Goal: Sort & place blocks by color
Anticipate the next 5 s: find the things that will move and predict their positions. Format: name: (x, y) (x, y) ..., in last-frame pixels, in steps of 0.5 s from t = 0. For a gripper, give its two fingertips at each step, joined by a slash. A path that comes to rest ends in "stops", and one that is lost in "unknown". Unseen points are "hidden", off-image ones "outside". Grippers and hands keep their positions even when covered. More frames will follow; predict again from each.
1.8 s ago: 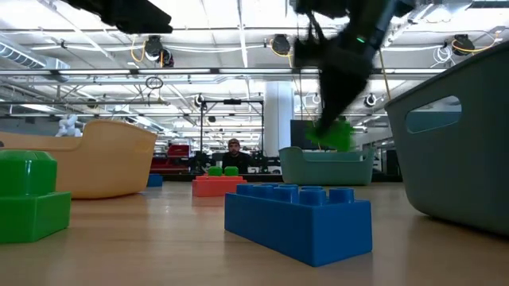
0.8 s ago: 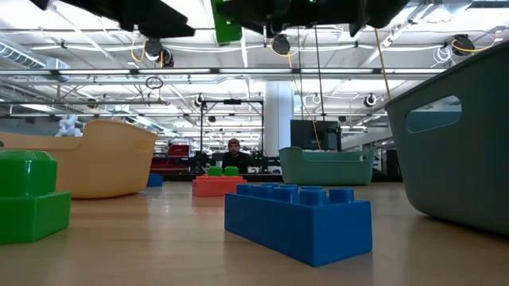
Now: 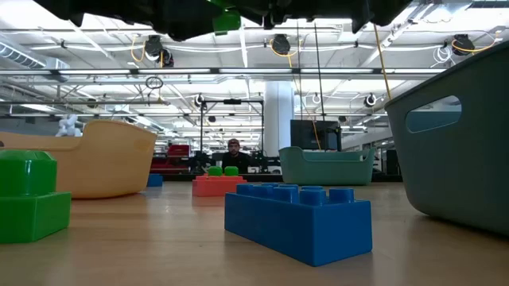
green toy block: (226, 13) (225, 13) (223, 14) (201, 17) (178, 27) (143, 71) (120, 122) hidden hidden hidden hidden
robot's left gripper: (225, 25)/(222, 12) (229, 24)/(227, 10) (237, 25)/(238, 16) (231, 29)/(232, 24) (187, 42)/(186, 37) (147, 92)/(149, 84) (128, 105)/(127, 94) (177, 69)/(175, 56) (200, 42)/(206, 34) (207, 24)/(207, 13) (207, 27)/(206, 15)
robot's right gripper: outside outside outside outside/(217, 5) (219, 28)/(230, 32) (235, 29)/(251, 26) (237, 22)/(254, 21) (234, 43)/(248, 41) (236, 74)/(246, 75) (229, 55)/(238, 62) (232, 71)/(238, 78)

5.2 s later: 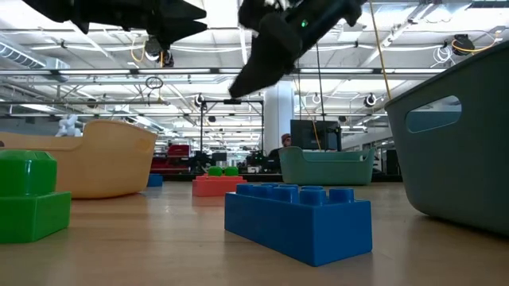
red toy block: (220, 186) (220, 186) (220, 186) (220, 186) (221, 185) (252, 146) (296, 116) (311, 116) (313, 122) (308, 125) (307, 129)
robot's left gripper: (207, 27)/(206, 15) (206, 33)/(205, 22) (205, 38)/(203, 27) (205, 40)/(203, 28) (203, 45)/(202, 33) (203, 47)/(201, 36) (201, 46)/(199, 34) (199, 39)/(196, 26) stops
robot's right gripper: (229, 94)/(232, 99) (221, 152)/(220, 153) (215, 169)/(214, 168) (214, 180)/(214, 177) (223, 189)/(222, 185) (252, 144)/(252, 138) (294, 106)/(298, 101) (310, 116)/(316, 115) (311, 118)/(317, 118) (304, 122)/(310, 121) (306, 133)/(312, 132)

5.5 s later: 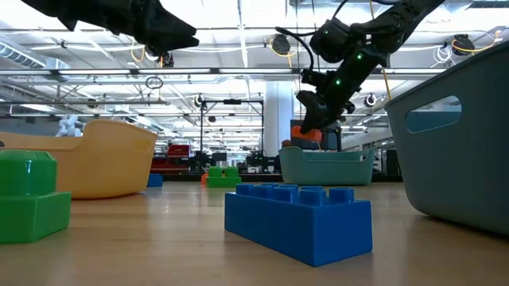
robot's left gripper: (199, 43)/(196, 33) (198, 45)/(195, 35) (196, 50)/(193, 40) (197, 49)/(195, 39) (197, 48)/(196, 38) (197, 49)/(195, 39) (198, 48)/(196, 38) (198, 48)/(196, 38) (198, 48)/(196, 38) (198, 46)/(197, 35) (192, 33)/(190, 22)
robot's right gripper: (302, 131)/(308, 131) (301, 132)/(315, 129) (265, 96)/(275, 99) (240, 107)/(249, 110) (221, 145)/(232, 143) (215, 141)/(229, 142) (210, 137)/(223, 140) (215, 142)/(228, 144) (219, 144)/(232, 144) (222, 135)/(232, 134) (224, 146)/(232, 144)

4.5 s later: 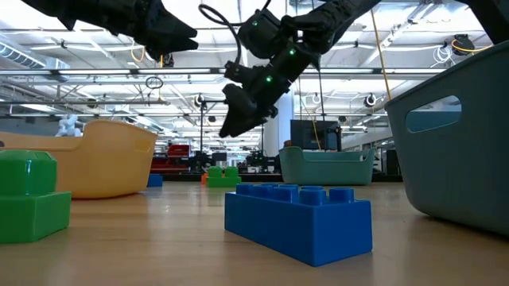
green toy block: (224, 177) (224, 177) (224, 177) (224, 177) (223, 177) (222, 177) (222, 177) (220, 177) (202, 177) (191, 177) (191, 177)
robot's left gripper: (198, 46)/(197, 35) (192, 33)/(190, 22) (186, 31)/(184, 19) (184, 33)/(181, 20) (184, 33)/(181, 21) (183, 34)/(181, 22) (183, 34)/(181, 22) (183, 36)/(180, 24) (182, 37)/(179, 25) (182, 39)/(179, 27) (176, 30)/(173, 17)
robot's right gripper: (222, 135)/(232, 134) (224, 146)/(232, 144) (223, 156)/(231, 152) (230, 162)/(236, 157) (226, 166)/(232, 162) (224, 165)/(232, 160) (224, 166)/(231, 162) (226, 180)/(233, 174) (229, 181)/(231, 179) (211, 166)/(216, 164) (185, 152)/(203, 151)

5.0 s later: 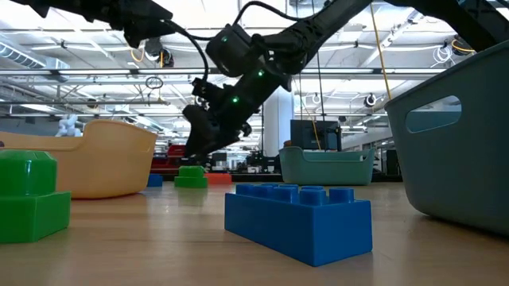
green toy block: (191, 177) (191, 177) (191, 177) (192, 177) (179, 110) (137, 89) hidden hidden hidden hidden hidden
robot's left gripper: (176, 30)/(173, 17) (170, 20)/(165, 7) (168, 22)/(164, 8) (168, 23)/(163, 10) (167, 28)/(161, 15) (166, 26)/(161, 13) (166, 26)/(161, 13) (165, 29)/(160, 16) (162, 9)/outside (168, 12)/outside (165, 8)/outside
robot's right gripper: (185, 152)/(203, 151) (183, 163)/(201, 162) (188, 168)/(200, 165) (193, 173)/(199, 171) (187, 103)/(192, 103) (136, 63)/(143, 68) (125, 80)/(139, 87) (140, 94)/(156, 96) (218, 105)/(226, 100) (265, 86)/(274, 91) (292, 54)/(299, 62)

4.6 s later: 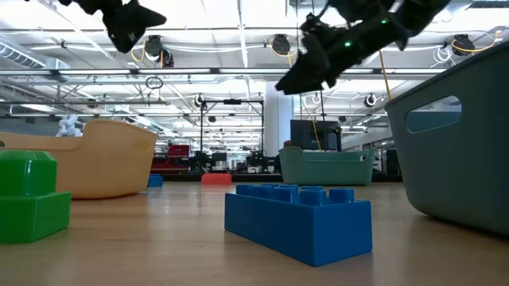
green toy block: (28, 197) (28, 197) (28, 197) (28, 197) (28, 197) (34, 196) (50, 178) (77, 136) (104, 95) (120, 70) hidden
robot's left gripper: (165, 18)/outside (156, 14)/outside (81, 49)/outside (65, 118)/outside (16, 196)/outside (18, 219)/outside outside (111, 65)/(100, 58) (141, 64)/(141, 61) (93, 105)/(94, 101) (93, 112)/(92, 104)
robot's right gripper: (276, 84)/(284, 89) (294, 51)/(300, 60) (297, 47)/(303, 54) (300, 41)/(307, 47) (301, 36)/(307, 42) stops

